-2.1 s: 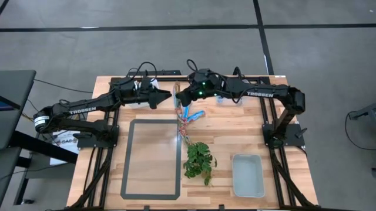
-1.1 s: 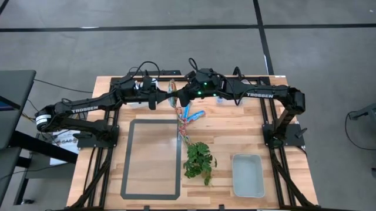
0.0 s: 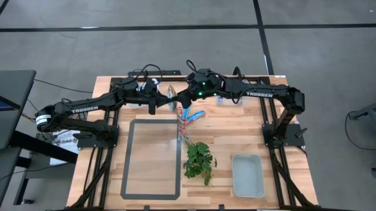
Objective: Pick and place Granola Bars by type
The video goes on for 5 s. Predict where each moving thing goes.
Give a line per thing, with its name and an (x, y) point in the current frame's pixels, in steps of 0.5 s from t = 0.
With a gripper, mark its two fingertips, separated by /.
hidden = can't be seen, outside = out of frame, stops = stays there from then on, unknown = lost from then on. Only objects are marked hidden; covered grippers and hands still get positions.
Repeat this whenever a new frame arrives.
blue and brown granola bar: (172, 98) (170, 100) (149, 93) (146, 92) stops
robot's left gripper: (173, 100)/(173, 100) (172, 100)/(172, 100) (155, 86)/(155, 86) (142, 85)/(143, 86) (139, 83)/(144, 85) (152, 82)/(156, 86) (143, 89)/(146, 93) (142, 97)/(144, 102) (144, 102)/(145, 107) (145, 105)/(146, 110) (146, 109)/(148, 114)
robot's right gripper: (173, 99)/(177, 95) (173, 98)/(176, 95) (174, 99)/(177, 96) (174, 99)/(177, 96) (174, 99)/(177, 96) (176, 104)/(180, 100) (179, 108)/(181, 104) (181, 109)/(184, 105) (182, 110)/(185, 106) (184, 111)/(187, 107) (187, 113)/(189, 109)

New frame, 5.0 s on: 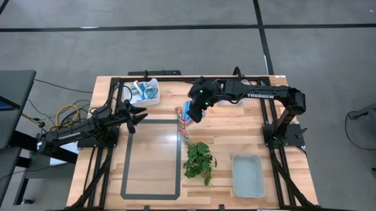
blue granola bar with red ends: (195, 116) (195, 116) (195, 116) (195, 116) (195, 116) (195, 116) (195, 116) (195, 116) (195, 117) (199, 118) (207, 120)
robot's right gripper: (187, 113)/(189, 109) (195, 123)/(194, 118) (198, 121)/(197, 116) (196, 117)/(195, 113) (195, 118)/(195, 118) (195, 121)/(194, 119) (193, 121)/(191, 113) (192, 121)/(189, 114) (195, 122)/(193, 116) (195, 119)/(195, 118) (201, 117)/(202, 116)

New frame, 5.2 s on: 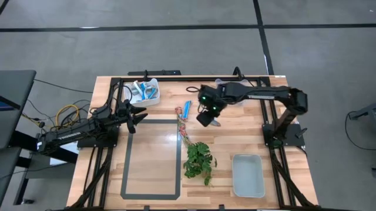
blue granola bar with red ends: (210, 121) (226, 142) (237, 163) (240, 168) (243, 174) stops
robot's right gripper: (205, 121)/(206, 120) (221, 141)/(222, 141) (233, 159)/(234, 158) (246, 171)/(248, 171) (245, 173)/(249, 174) (234, 170)/(242, 169) (218, 159)/(224, 153) (207, 129)/(210, 124) (200, 116)/(201, 110) (189, 119)/(192, 114) (186, 134)/(190, 129)

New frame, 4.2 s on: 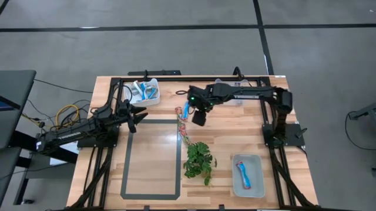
green and red granola bar: (185, 137) (185, 137) (185, 137) (185, 137) (185, 137) (185, 137) (180, 139) (200, 153) (219, 166) (239, 173) (249, 172)
robot's right gripper: (197, 115)/(199, 110) (186, 125)/(189, 120) (184, 139)/(188, 133) (182, 138)/(187, 131) (183, 142)/(187, 134) (184, 140)/(186, 136) (177, 138)/(178, 136) (169, 133)/(170, 130) (202, 157)/(201, 155) (235, 177)/(235, 174) (242, 171)/(243, 169)

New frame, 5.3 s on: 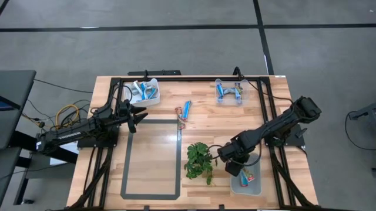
blue granola bar with red ends: (186, 110) (186, 110) (186, 110) (186, 110) (186, 110) (186, 110) (187, 110) (187, 111) (186, 113) (186, 118) (204, 137)
robot's right gripper: (239, 167)/(240, 165) (241, 171)/(244, 165) (222, 164)/(223, 156) (195, 133)/(196, 126) (184, 109)/(190, 106) (184, 110)/(192, 108) (182, 109)/(189, 108) (185, 110)/(190, 109) (186, 114)/(187, 113) (181, 114)/(182, 114) (199, 141)/(200, 141)

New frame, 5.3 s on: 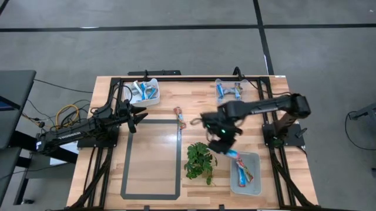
blue granola bar with red ends: (228, 152) (243, 160) (247, 164) (245, 164) stops
robot's right gripper: (224, 154)/(225, 154) (248, 161)/(249, 160) (245, 165)/(247, 164) (241, 164)/(244, 161) (209, 145)/(211, 141) (186, 117)/(188, 113) (177, 115)/(182, 109) (177, 120)/(183, 114) (179, 121)/(183, 116) (180, 119)/(181, 118) (182, 116)/(182, 115)

